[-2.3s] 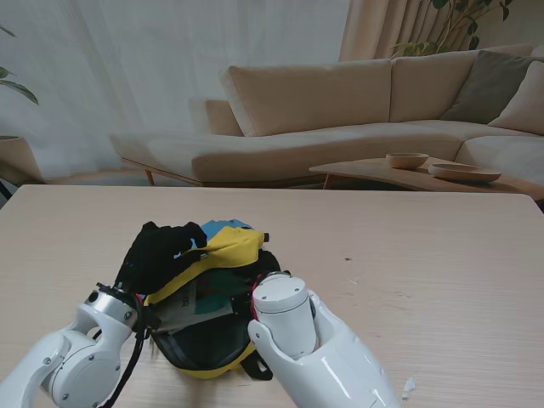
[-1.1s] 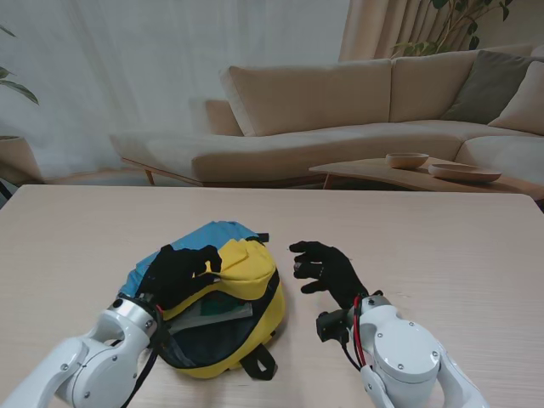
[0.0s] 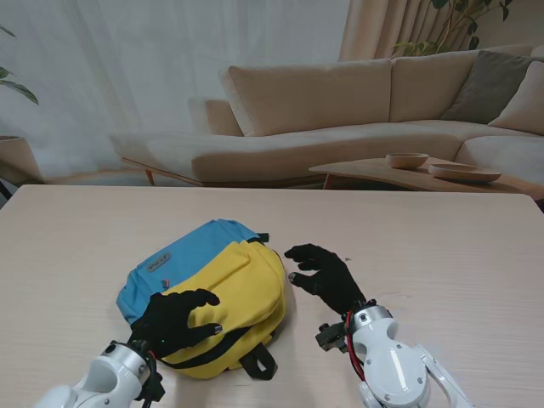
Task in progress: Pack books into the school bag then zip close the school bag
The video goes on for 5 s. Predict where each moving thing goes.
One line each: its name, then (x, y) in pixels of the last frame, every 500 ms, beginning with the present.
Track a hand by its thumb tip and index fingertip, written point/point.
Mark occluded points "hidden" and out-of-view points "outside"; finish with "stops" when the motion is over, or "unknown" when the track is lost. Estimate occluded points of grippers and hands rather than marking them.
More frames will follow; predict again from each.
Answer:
left robot hand: (220, 328)/(218, 303) (187, 330)/(188, 302) (160, 344)/(161, 315) (142, 353)/(136, 330) (136, 357)/(128, 340) (137, 351)/(131, 337) (130, 344)/(126, 333) (126, 347)/(123, 337) (140, 351)/(131, 338) (138, 341)/(132, 331) (129, 344)/(126, 333)
right robot hand: (290, 277)/(285, 254) (247, 302)/(240, 279) (215, 330)/(213, 313) (211, 330)/(213, 316) (210, 330)/(213, 316) (209, 331)/(212, 317) (208, 332)/(211, 319) (208, 333)/(211, 320) (206, 336)/(210, 323) (206, 338)/(209, 325) (202, 338)/(205, 323)

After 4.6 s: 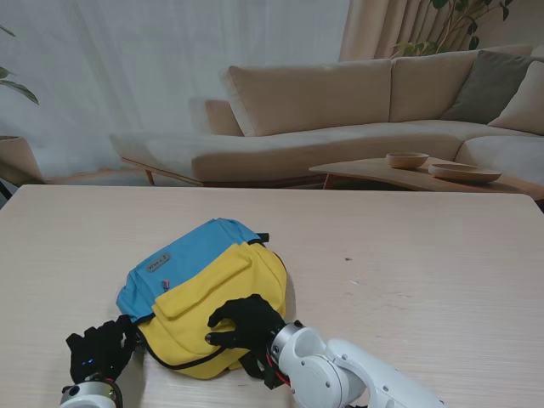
left robot hand: (136, 341)/(132, 330) (127, 345)/(124, 335) (121, 349)/(118, 339) (124, 352)/(120, 342) (137, 352)/(134, 345) (153, 359)/(151, 351) (165, 384)/(163, 374) (183, 392)/(182, 382) (187, 391)/(186, 381) (169, 382)/(168, 370) (156, 370)/(155, 358)
right robot hand: (206, 338)/(209, 325) (201, 337)/(204, 323) (196, 338)/(198, 322) (192, 339)/(190, 324) (186, 331)/(188, 318) (183, 327)/(186, 316) (178, 322)/(181, 313) (176, 320)/(179, 311) (177, 320)/(179, 311) (181, 318)/(177, 305) (193, 335)/(183, 320)

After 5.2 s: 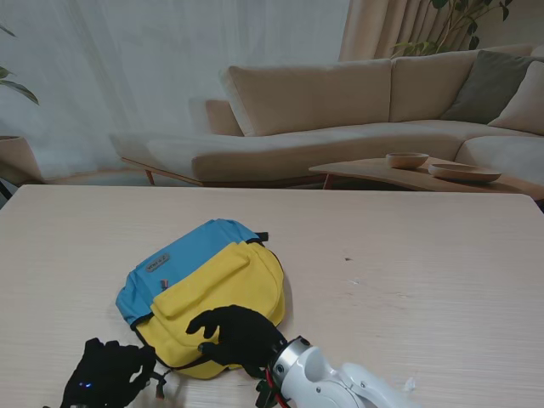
left robot hand: (153, 366)/(152, 354) (160, 365)/(160, 354) (160, 367)/(160, 353) (158, 360)/(162, 338) (152, 333)/(162, 301) (162, 335)/(181, 304) (165, 336)/(188, 306) (163, 335)/(188, 306) (161, 335)/(189, 307) stops
right robot hand: (199, 348)/(188, 331) (182, 377)/(167, 357) (170, 391)/(161, 376) (168, 402)/(164, 389) (177, 399)/(172, 387) (187, 398)/(180, 388) (198, 398)/(194, 386) (212, 397)/(212, 381) (230, 391)/(231, 374) (264, 366)/(261, 352) (295, 330)/(297, 319)

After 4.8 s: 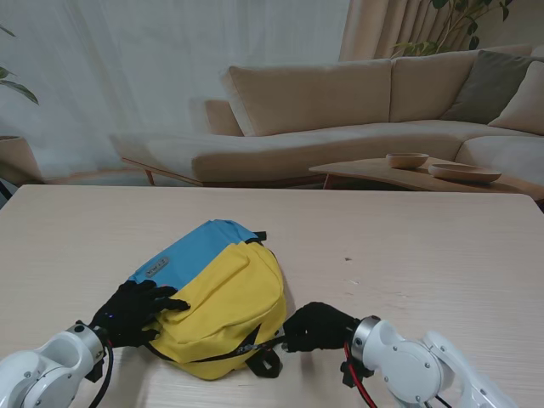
yellow and blue school bag: (206, 298) (205, 298) (203, 296) (207, 290) (211, 287) (212, 287) (212, 288) (212, 290) stops
left robot hand: (159, 335)/(189, 307) (157, 335)/(189, 307) (153, 330)/(185, 304) (154, 309)/(185, 288) (157, 300)/(184, 276) (180, 297)/(200, 261) (205, 304)/(221, 263) (207, 320)/(227, 277) (200, 331)/(226, 287) (204, 334)/(230, 288) (221, 326)/(240, 280)
right robot hand: (284, 347)/(285, 333) (313, 302)/(316, 295) (324, 293)/(328, 287) (326, 321)/(326, 311) (323, 343)/(322, 329) (319, 347)/(319, 332) (317, 346)/(317, 331) (311, 317)/(315, 309) (303, 281)/(313, 281) (299, 266)/(312, 270) (299, 270)/(311, 274)

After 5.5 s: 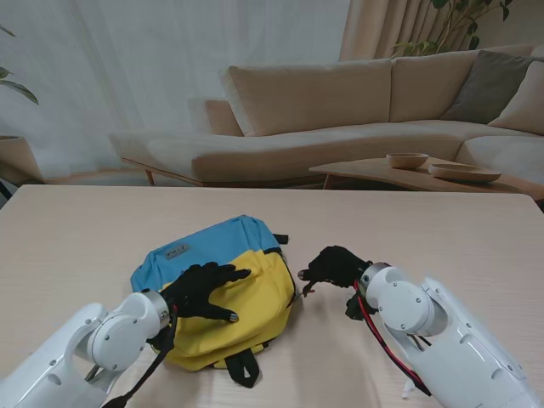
yellow and blue school bag: (215, 293) (217, 293) (218, 292) (218, 292) (221, 294) (230, 298) (234, 301) stops
left robot hand: (237, 319)/(250, 272) (236, 325)/(254, 279) (235, 332)/(259, 287) (231, 336)/(258, 289) (229, 341)/(260, 296) (230, 345)/(267, 306) (234, 351)/(270, 313) (233, 341)/(262, 301) (236, 306)/(252, 266) (241, 268)/(245, 229) (244, 266)/(246, 227)
right robot hand: (299, 275)/(311, 277) (301, 260)/(314, 263) (303, 244)/(318, 248) (301, 233)/(316, 239) (292, 228)/(307, 235) (291, 225)/(306, 234) (293, 227)/(305, 236) (299, 229)/(304, 230) (305, 242)/(303, 225) (306, 261)/(301, 226) (306, 269)/(304, 229)

